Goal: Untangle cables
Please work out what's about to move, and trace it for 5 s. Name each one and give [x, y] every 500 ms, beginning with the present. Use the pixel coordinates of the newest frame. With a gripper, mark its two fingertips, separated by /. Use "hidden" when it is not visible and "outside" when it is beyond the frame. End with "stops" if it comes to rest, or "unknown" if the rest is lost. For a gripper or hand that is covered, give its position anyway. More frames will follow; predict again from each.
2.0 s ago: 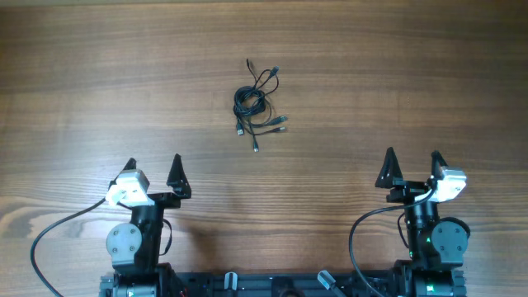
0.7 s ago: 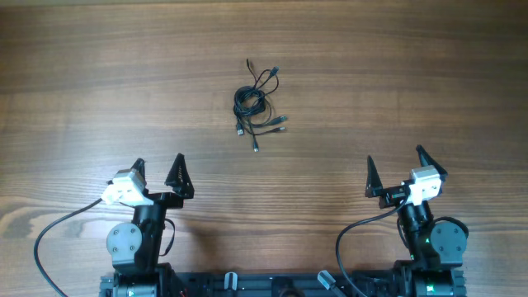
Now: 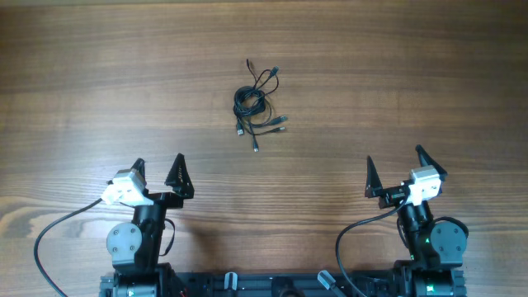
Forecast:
tangled black cables: [255, 103] [255, 103] [255, 103] [255, 103] [255, 103] [255, 103] [255, 103] [255, 103] [255, 103] [264, 117] [277, 138]
robot's left gripper: [143, 159]/[180, 155] [143, 159]/[180, 155] [143, 159]/[180, 155] [143, 159]/[180, 155] [139, 156]/[177, 152] [143, 145]/[184, 153] [134, 118]/[176, 114] [192, 111]/[196, 109] [211, 104]/[227, 97] [244, 108]/[245, 108] [263, 125]/[264, 126]
robot's right gripper: [370, 157]/[416, 147] [370, 157]/[416, 147] [370, 157]/[416, 147] [370, 157]/[416, 147] [370, 157]/[416, 147] [371, 155]/[419, 140] [389, 153]/[442, 132] [364, 114]/[402, 116] [342, 130]/[349, 133] [318, 142]/[333, 145] [325, 132]/[328, 132]

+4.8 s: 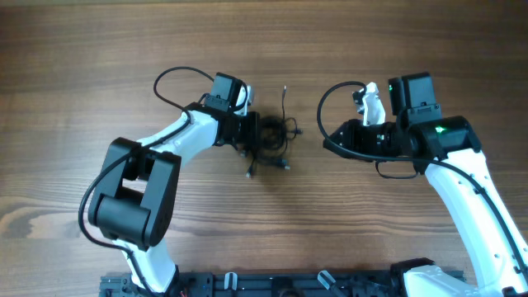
tangled black cables: [270, 135] [288, 142] [301, 147] [292, 149] [285, 152] [288, 155] [292, 155] [295, 163] [297, 160] [288, 146] [283, 148]
robot's left gripper: [260, 134]/[260, 134] [293, 133]/[293, 133] [302, 128]/[303, 128] [255, 89]/[271, 97] [270, 124]/[271, 126] [276, 139]/[279, 139] [274, 139]/[280, 140] [283, 160]/[286, 162] [288, 168]/[288, 168] [283, 131]/[283, 131] [285, 146]/[289, 147]
robot's right gripper: [326, 144]/[331, 145] [311, 110]/[332, 112] [323, 137]/[324, 137] [305, 141]/[305, 140] [302, 144]/[302, 143] [303, 147]/[303, 146] [305, 145]/[305, 144] [305, 146]/[305, 144] [304, 140]/[304, 138] [305, 121]/[319, 111] [312, 130]/[329, 136]

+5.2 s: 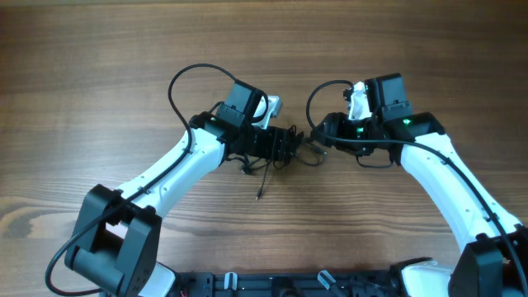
tangled black cables: [282, 152] [284, 152] [296, 166] [296, 160] [293, 140] [295, 129] [310, 145] [321, 151] [320, 152] [316, 150] [322, 137]
robot's left gripper: [270, 145]/[293, 149] [284, 150]/[284, 150] [299, 164]/[307, 168] [292, 165]/[294, 166] [247, 141]/[249, 141] [297, 144]/[297, 144] [313, 151]/[314, 152] [256, 143]/[277, 148] [287, 138]/[315, 134] [307, 142]/[314, 142] [278, 88]/[278, 88]
robot's right gripper: [312, 134]/[329, 140] [305, 141]/[320, 150] [302, 143]/[314, 152] [316, 156]/[317, 156] [354, 136]/[354, 136] [335, 142]/[349, 150] [343, 149]/[343, 149] [365, 155]/[366, 155] [344, 148]/[344, 148] [341, 148]/[341, 148] [353, 146]/[353, 146]

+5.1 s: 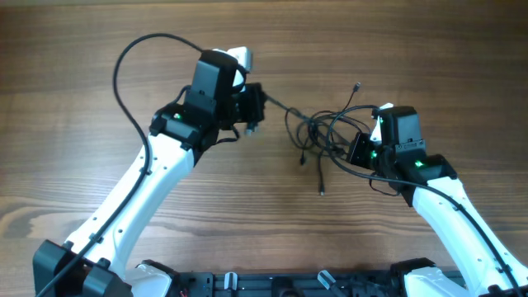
tangled black cables: [323, 134] [318, 139] [322, 140] [312, 144] [325, 149] [343, 150] [345, 155] [343, 162] [342, 156] [342, 147] [320, 157]
robot's left gripper: [261, 96]/[263, 95] [260, 126]/[284, 122] [307, 150]/[311, 150] [278, 145]/[278, 145] [262, 138]/[265, 138] [256, 139]/[281, 137] [289, 141]/[313, 143] [287, 141]/[303, 143] [288, 143]/[303, 144] [260, 124]/[270, 124] [239, 117]/[274, 111]
robot's right gripper: [354, 146]/[355, 146] [331, 138]/[355, 142] [319, 153]/[332, 155] [313, 143]/[314, 143] [358, 138]/[358, 138] [354, 108]/[354, 108] [327, 122]/[357, 123] [327, 160]/[341, 163] [326, 145]/[326, 145] [339, 117]/[340, 117] [355, 126]/[387, 135]

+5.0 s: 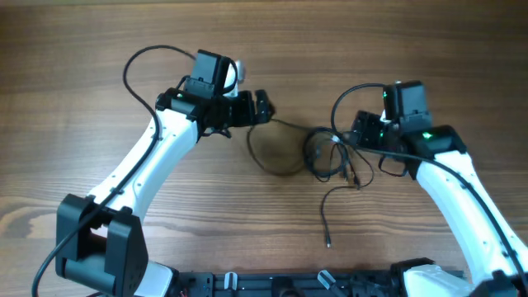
tangled black cables: [320, 157] [318, 154] [320, 154] [319, 153] [310, 125] [304, 137] [303, 142] [297, 150] [294, 151] [298, 149] [307, 144]
robot's left gripper: [239, 117]/[274, 111] [279, 124]/[297, 124] [304, 140]/[325, 144] [309, 139]/[332, 142] [307, 104]/[307, 104] [305, 121]/[305, 121] [297, 124]/[306, 128] [285, 123]/[301, 124] [280, 131]/[280, 131] [285, 141]/[295, 140] [307, 125]/[307, 125]
robot's right gripper: [355, 126]/[387, 135] [328, 158]/[329, 158] [335, 140]/[367, 151] [348, 138]/[378, 155] [331, 136]/[341, 141] [309, 125]/[316, 135] [308, 115]/[318, 125] [325, 129]/[338, 138] [325, 136]/[339, 144] [322, 139]/[336, 147] [310, 136]/[323, 140]

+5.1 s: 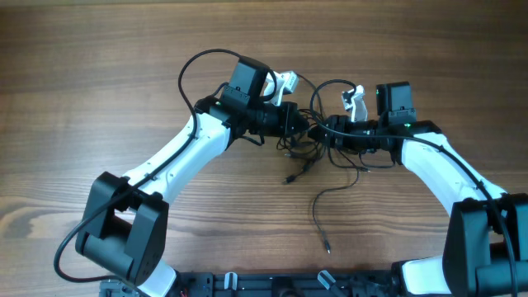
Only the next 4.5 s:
tangled black cables: [309, 144] [314, 143] [320, 142] [326, 142] [325, 141] [326, 141] [327, 142] [331, 144] stops
robot's left gripper: [309, 126]/[309, 126] [303, 125]/[303, 125] [228, 125]/[228, 125] [229, 124]/[230, 124] [199, 129]/[235, 112] [250, 127]/[286, 119] [279, 137]/[308, 136] [300, 131]/[331, 137] [307, 112]/[339, 121] [323, 141]/[344, 147]
robot's right gripper: [309, 134]/[322, 138] [328, 136]/[328, 136] [366, 142]/[367, 143] [371, 152]/[371, 152] [363, 152]/[363, 152] [363, 150]/[363, 150] [350, 145]/[376, 153] [349, 135]/[375, 144] [355, 130]/[381, 141] [371, 144]/[377, 148]

